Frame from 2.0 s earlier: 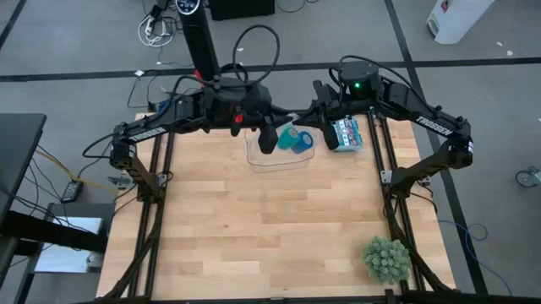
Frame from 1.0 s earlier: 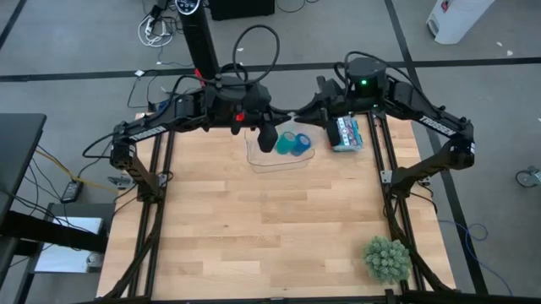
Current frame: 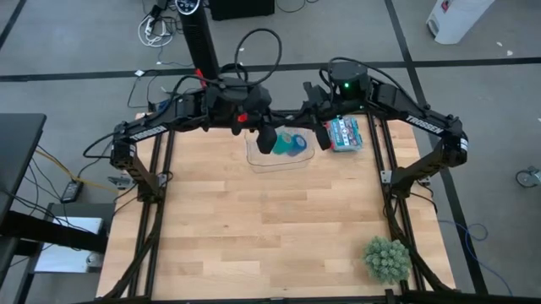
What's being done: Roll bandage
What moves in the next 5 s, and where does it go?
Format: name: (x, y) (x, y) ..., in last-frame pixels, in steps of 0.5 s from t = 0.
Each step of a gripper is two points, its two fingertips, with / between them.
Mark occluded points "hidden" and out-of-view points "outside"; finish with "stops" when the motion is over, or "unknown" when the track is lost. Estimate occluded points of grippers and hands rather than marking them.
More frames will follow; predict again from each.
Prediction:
clear plastic zip bag: (289, 139) (287, 139) (286, 138) (284, 138) (282, 138) (291, 146) (297, 134) (301, 124) (298, 124) (294, 140) (297, 149)
green bandage roll: (282, 143) (279, 144) (278, 144) (277, 144) (276, 144) (281, 155) (290, 140) (297, 127) (296, 127) (287, 144) (292, 156)
blue bandage roll: (296, 145) (292, 144) (291, 143) (289, 141) (287, 139) (297, 159) (305, 142) (312, 128) (309, 133) (302, 153) (309, 164)
robot's left gripper: (287, 119)/(288, 120) (284, 124)/(285, 125) (286, 126)/(286, 127) (289, 132)/(289, 133) (289, 129)/(289, 130) (290, 126)/(290, 128) (286, 110)/(288, 114) (281, 118)/(285, 121) (282, 122)/(286, 124) (281, 115)/(286, 116) (283, 119)/(287, 122)
robot's right gripper: (285, 125)/(285, 125) (288, 122)/(288, 122) (294, 125)/(293, 122) (303, 126)/(301, 121) (302, 132)/(299, 127) (294, 133)/(292, 127) (292, 128)/(292, 128) (302, 123)/(302, 123) (300, 114)/(300, 114) (293, 127)/(293, 127) (295, 135)/(295, 135)

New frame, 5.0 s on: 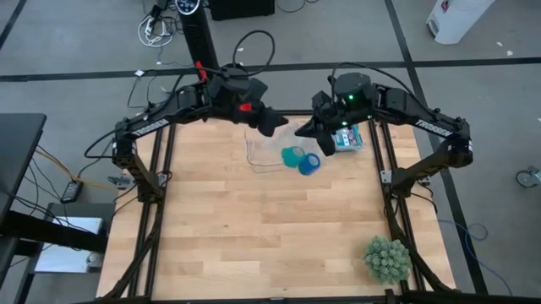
clear plastic zip bag: (297, 149) (325, 165) (320, 164) (310, 197) (281, 192) (270, 201) stops
green bandage roll: (292, 156) (317, 172) (309, 165) (305, 193) (280, 187) (276, 195) stops
blue bandage roll: (309, 164) (333, 175) (325, 167) (310, 207) (291, 195) (287, 202) stops
robot's left gripper: (283, 119)/(287, 122) (288, 112)/(292, 117) (279, 107)/(282, 114) (265, 111)/(266, 117) (261, 100)/(263, 106) (259, 106)/(260, 112) (276, 98)/(279, 103) (279, 120)/(286, 126) (293, 156)/(298, 162) (277, 163)/(280, 168) (253, 147)/(256, 152)
robot's right gripper: (295, 135)/(295, 135) (315, 157)/(315, 157) (309, 160)/(309, 160) (310, 182)/(310, 182) (291, 185)/(298, 187) (278, 191)/(285, 185) (277, 186)/(277, 174) (273, 185)/(268, 173) (265, 195)/(260, 184) (262, 197)/(257, 186) (263, 198)/(257, 188)

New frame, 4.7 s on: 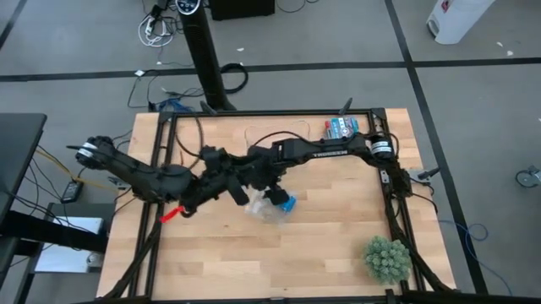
clear plastic zip bag: (270, 203) (270, 203) (270, 203) (270, 204) (270, 204) (271, 201) (274, 195) (280, 176) (286, 172) (285, 172) (283, 169)
green bandage roll: (276, 198) (277, 198) (277, 198) (278, 198) (278, 199) (279, 199) (281, 192) (284, 174) (293, 172) (293, 173) (290, 170)
blue bandage roll: (287, 203) (287, 203) (287, 203) (287, 203) (287, 204) (284, 208) (283, 203) (278, 181) (286, 179) (287, 183) (280, 177)
robot's left gripper: (264, 154)/(267, 159) (251, 146)/(254, 150) (248, 144)/(251, 148) (248, 143)/(250, 147) (248, 143)/(250, 147) (248, 147)/(250, 151) (246, 144)/(248, 147) (250, 136)/(254, 139) (264, 151)/(268, 154) (265, 161)/(269, 167) (264, 161)/(268, 167)
robot's right gripper: (264, 197)/(259, 187) (261, 198)/(255, 188) (261, 191)/(256, 181) (264, 192)/(259, 184) (264, 192)/(258, 184) (267, 188)/(264, 186) (273, 181)/(273, 181) (287, 169)/(287, 169) (294, 167)/(294, 167) (293, 164)/(293, 164) (291, 162)/(291, 162)

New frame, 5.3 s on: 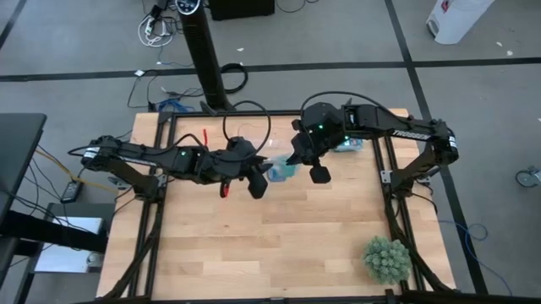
clear plastic zip bag: (281, 168) (282, 169) (282, 170) (282, 171) (277, 171) (278, 171) (278, 171) (279, 160) (277, 152) stops
green bandage roll: (287, 169) (287, 170) (287, 170) (287, 171) (282, 174) (282, 174) (282, 173) (283, 160) (282, 152) (280, 155) (280, 157)
blue bandage roll: (276, 174) (278, 176) (279, 179) (278, 179) (271, 179) (270, 179) (270, 179) (273, 169) (272, 161) (268, 158) (266, 159)
robot's left gripper: (269, 159)/(273, 165) (271, 163)/(271, 163) (273, 163)/(273, 163) (276, 163)/(276, 163) (277, 163)/(277, 163) (277, 162)/(277, 162) (276, 162)/(276, 162) (276, 152)/(276, 152) (274, 137)/(274, 137) (275, 146)/(275, 146) (266, 151)/(266, 151)
robot's right gripper: (288, 164)/(288, 164) (284, 163)/(282, 157) (274, 164)/(272, 155) (274, 164)/(272, 159) (280, 162)/(280, 162) (297, 169)/(297, 169) (307, 169)/(307, 169) (303, 156)/(303, 150) (302, 145)/(302, 137) stops

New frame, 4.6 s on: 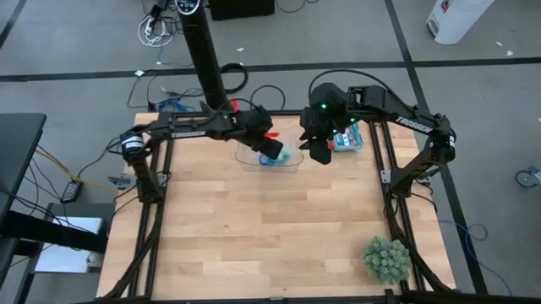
robot's left gripper: (273, 149)/(273, 149) (266, 151)/(266, 151) (260, 142)/(265, 145) (252, 131)/(259, 136) (280, 99)/(285, 105) (306, 108)/(309, 117) (306, 133)/(306, 135) (299, 150)/(299, 151) (309, 143)/(309, 144) (327, 143)/(327, 143) (338, 144)/(338, 145)
robot's right gripper: (301, 148)/(302, 140) (301, 148)/(301, 141) (297, 146)/(298, 138) (297, 146)/(298, 138) (300, 140)/(301, 133) (326, 121)/(325, 113) (334, 145)/(332, 140) (332, 141)/(332, 141) (331, 137)/(331, 136) (331, 139)/(331, 139) (332, 126)/(332, 125)

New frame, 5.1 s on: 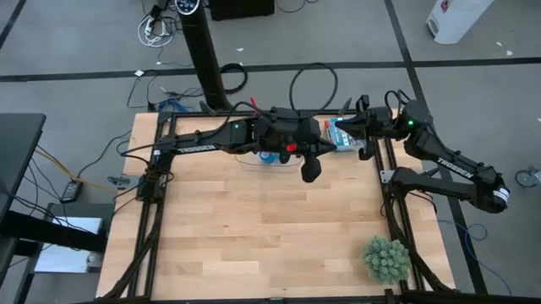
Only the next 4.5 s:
robot's left gripper: (335, 147)/(335, 148) (323, 158)/(324, 159) (292, 138)/(292, 139) (267, 131)/(267, 131) (252, 132)/(252, 133) (239, 135)/(239, 136) (235, 147)/(235, 148) (231, 162)/(231, 163) stops
robot's right gripper: (335, 124)/(335, 123) (339, 120)/(339, 120) (340, 128)/(340, 128) (339, 135)/(339, 135) (337, 140)/(337, 139) (337, 140)/(337, 140) (336, 140)/(336, 140) (335, 142)/(335, 141) (337, 150)/(337, 150) (345, 152)/(345, 151)

